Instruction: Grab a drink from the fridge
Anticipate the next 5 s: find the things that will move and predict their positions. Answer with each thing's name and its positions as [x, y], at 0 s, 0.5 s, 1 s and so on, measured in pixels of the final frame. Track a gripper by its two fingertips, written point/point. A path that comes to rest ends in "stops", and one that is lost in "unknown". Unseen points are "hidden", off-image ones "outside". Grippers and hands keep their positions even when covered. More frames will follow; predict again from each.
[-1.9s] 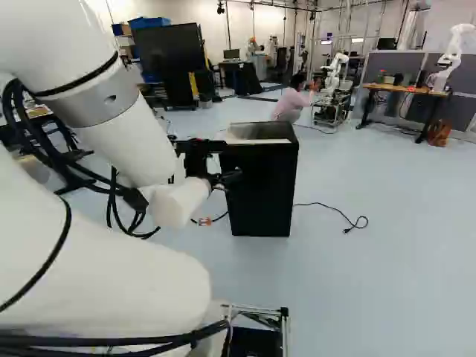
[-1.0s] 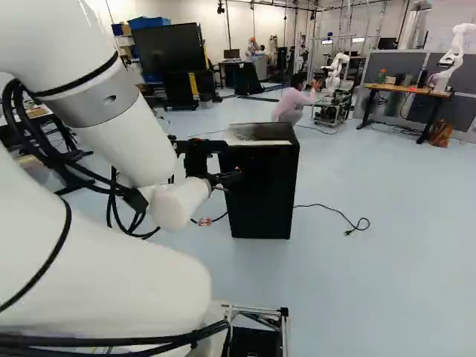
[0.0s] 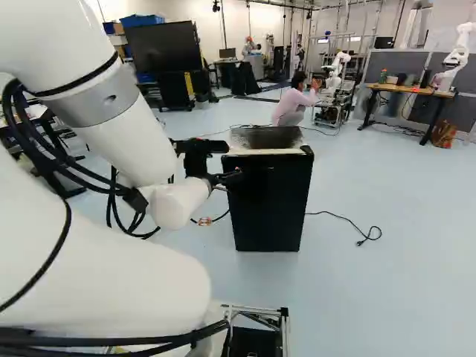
black mini fridge door: [268, 202] [274, 206] [280, 208] stops
gripper: [210, 158]/[239, 170] [210, 158]/[239, 170] [210, 158]/[239, 170] [210, 158]/[239, 170] [208, 158]/[237, 170] [205, 157]/[235, 167] [202, 160]/[233, 170] [199, 164]/[230, 173] [197, 167]/[228, 177] [199, 169]/[226, 181] [202, 172]/[225, 184]

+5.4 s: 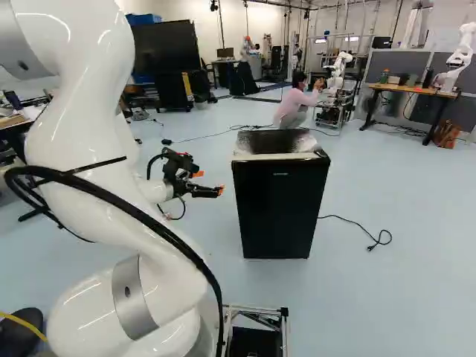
gripper: [204, 173]/[224, 187] [211, 169]/[226, 187] [219, 165]/[230, 186] [220, 164]/[231, 185] [222, 164]/[233, 185] [224, 164]/[235, 184] [227, 164]/[238, 184] [228, 164]/[240, 183] [229, 164]/[241, 182] [231, 165]/[243, 182] [232, 165]/[245, 183]

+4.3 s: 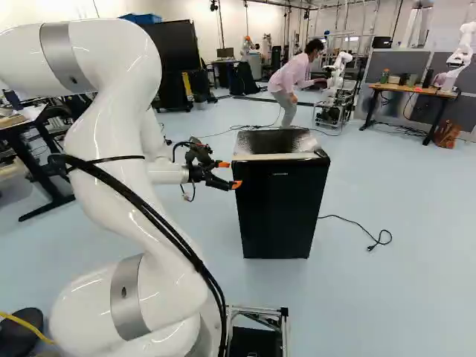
black mini fridge door: [280, 208] [280, 208] [280, 208] [281, 209] [281, 213] [281, 216] [282, 219] [283, 220] [285, 223] [295, 230] [317, 239]
gripper: [230, 164]/[242, 182] [232, 165]/[244, 183] [234, 165]/[246, 184] [234, 169]/[247, 188] [230, 177]/[245, 195] [227, 182]/[244, 199] [228, 180]/[245, 198] [240, 182]/[255, 201] [254, 187]/[267, 213] [273, 204]/[278, 237] [284, 216]/[283, 252]

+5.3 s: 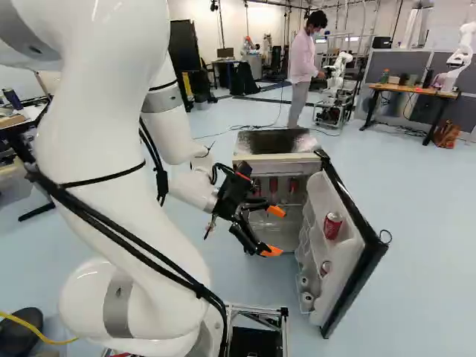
black mini fridge door: [338, 246] [358, 245] [362, 244] stops
gripper: [286, 214]/[283, 251] [286, 210]/[283, 247] [291, 197]/[293, 230] [296, 186]/[306, 216] [299, 179]/[316, 206] [296, 176]/[318, 199] [284, 176]/[310, 192] [269, 177]/[298, 188] [259, 179]/[289, 188] [257, 184]/[286, 192] [257, 189]/[286, 197]

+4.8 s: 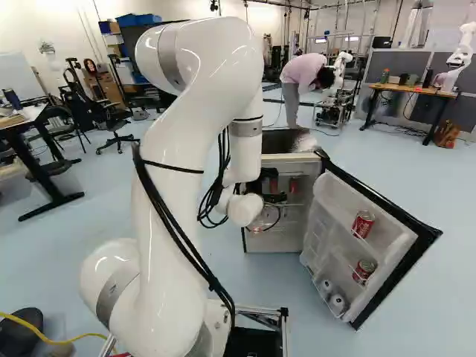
gripper: [257, 187]/[286, 195] [257, 192]/[286, 200] [259, 195]/[286, 203] [261, 198]/[288, 205] [263, 200]/[289, 206] [266, 202]/[292, 208] [268, 202]/[293, 208] [269, 202]/[293, 208] [269, 201]/[293, 207] [269, 199]/[293, 205] [269, 195]/[292, 201]

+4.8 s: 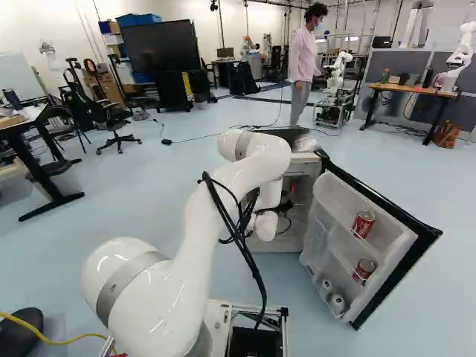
gripper: [269, 196]/[292, 202] [269, 194]/[292, 200] [269, 192]/[291, 197] [269, 190]/[291, 194] [268, 188]/[289, 192] [268, 186]/[288, 189] [267, 185]/[287, 188] [267, 185]/[284, 188] [267, 186]/[282, 188] stops

